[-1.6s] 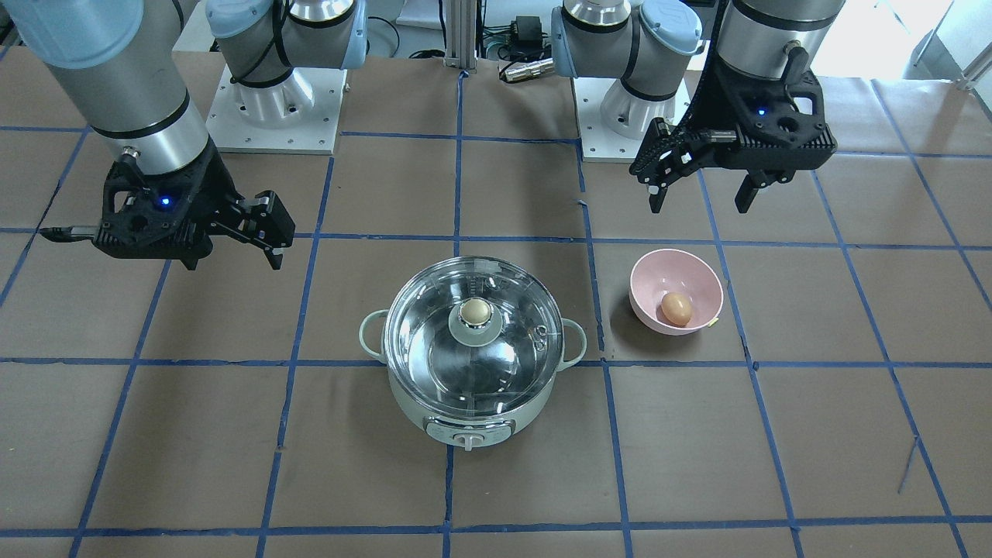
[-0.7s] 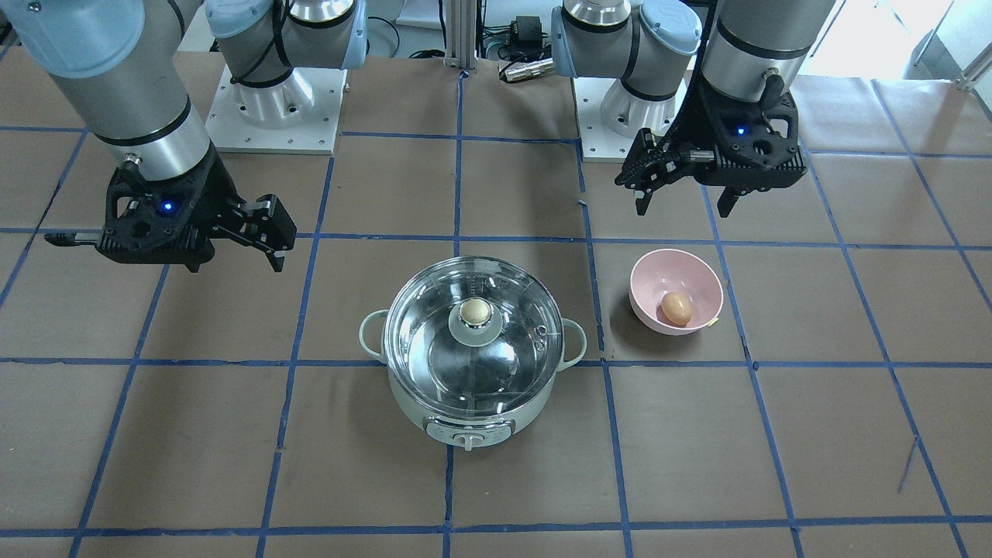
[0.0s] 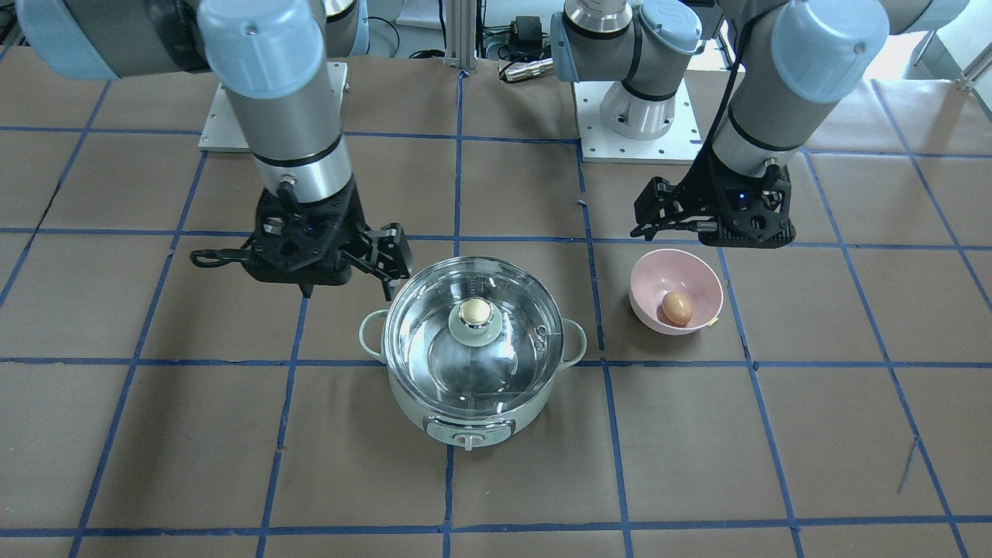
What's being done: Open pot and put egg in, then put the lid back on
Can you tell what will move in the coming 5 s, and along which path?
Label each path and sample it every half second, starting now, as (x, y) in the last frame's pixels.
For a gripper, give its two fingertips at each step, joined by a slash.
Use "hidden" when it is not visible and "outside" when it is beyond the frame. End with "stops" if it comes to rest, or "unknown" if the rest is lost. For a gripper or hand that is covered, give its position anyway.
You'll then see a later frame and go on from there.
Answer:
glass pot lid: (473, 332) (473, 332) (473, 332) (473, 332) (472, 332) (472, 332) (471, 332) (457, 331) (412, 331) (329, 333) (274, 329)
robot's left gripper: (716, 236)/(650, 234) (731, 262)/(671, 261) (713, 271)/(659, 271) (703, 290)/(654, 293) (701, 295)/(652, 297) (705, 302)/(656, 303) (706, 309)/(657, 311) (700, 309)/(654, 310) (694, 308)/(652, 309) (691, 308)/(651, 309) (682, 309)/(657, 310)
robot's right gripper: (383, 296)/(309, 292) (475, 315)/(405, 308) (501, 322)/(434, 316) (495, 323)/(439, 318) (492, 323)/(445, 319) (488, 324)/(450, 320) (487, 324)/(452, 321) (486, 323)/(449, 320) (433, 314)/(394, 311) (344, 314)/(302, 308) (266, 304)/(223, 296)

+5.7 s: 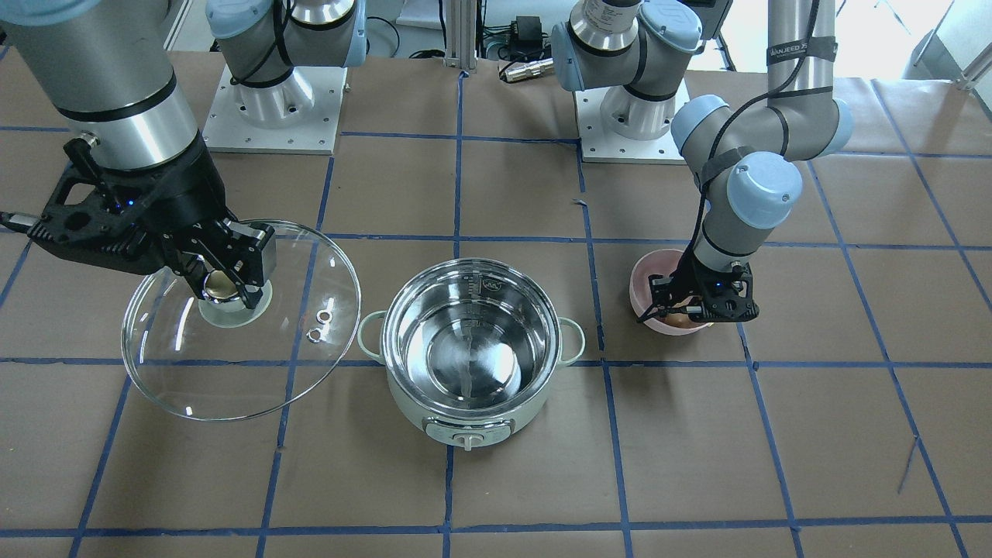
glass pot lid: (242, 319) (238, 321) (234, 322) (231, 322) (232, 322) (264, 327) (315, 333) (366, 340) (425, 333) (470, 326) (472, 327)
brown egg: (676, 315) (676, 312) (585, 328) (484, 347) (475, 363) (481, 371) (496, 374) (511, 378) stops
robot's left gripper: (687, 312)/(662, 313) (690, 306)/(662, 307) (610, 300)/(578, 302) (503, 338)/(471, 338) (496, 352)/(457, 350) (570, 304)/(502, 301) (655, 209)/(582, 207) (692, 208)/(618, 205) (699, 202)/(623, 199) (712, 193)/(636, 193) (714, 182)/(638, 183)
robot's right gripper: (253, 302)/(210, 293) (249, 302)/(206, 294) (251, 302)/(209, 293) (244, 304)/(201, 296) (244, 304)/(201, 296) (246, 304)/(203, 296) (271, 302)/(228, 296) (374, 322)/(332, 317) (454, 318)/(416, 311) (485, 319)/(450, 311) (487, 320)/(451, 312)

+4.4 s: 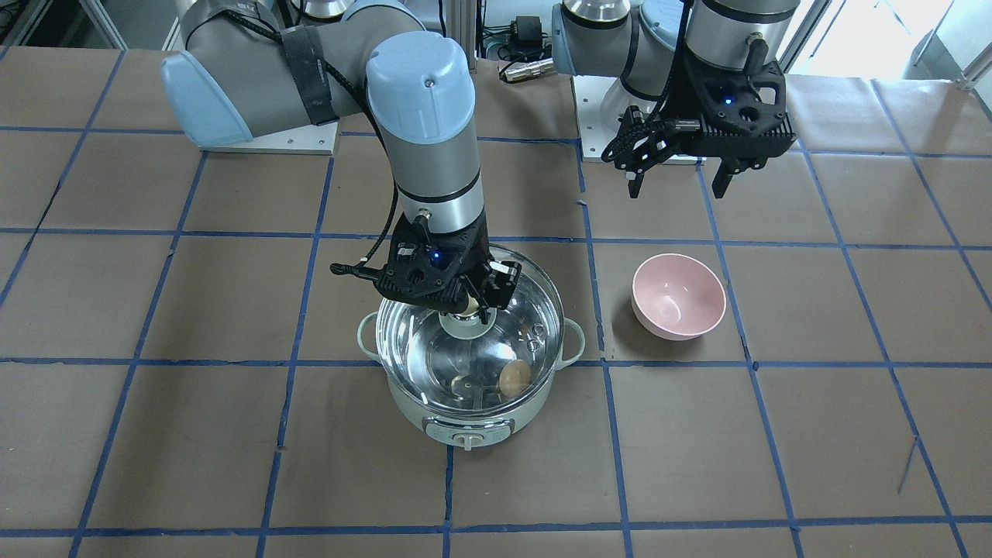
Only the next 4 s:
robot's right gripper: (483, 318)/(447, 310) (486, 319)/(451, 311) (486, 321)/(451, 313) (486, 323)/(452, 315) (487, 324)/(452, 316) (487, 325)/(452, 317) (490, 326)/(446, 316) (403, 326)/(344, 316) (276, 301)/(199, 287)

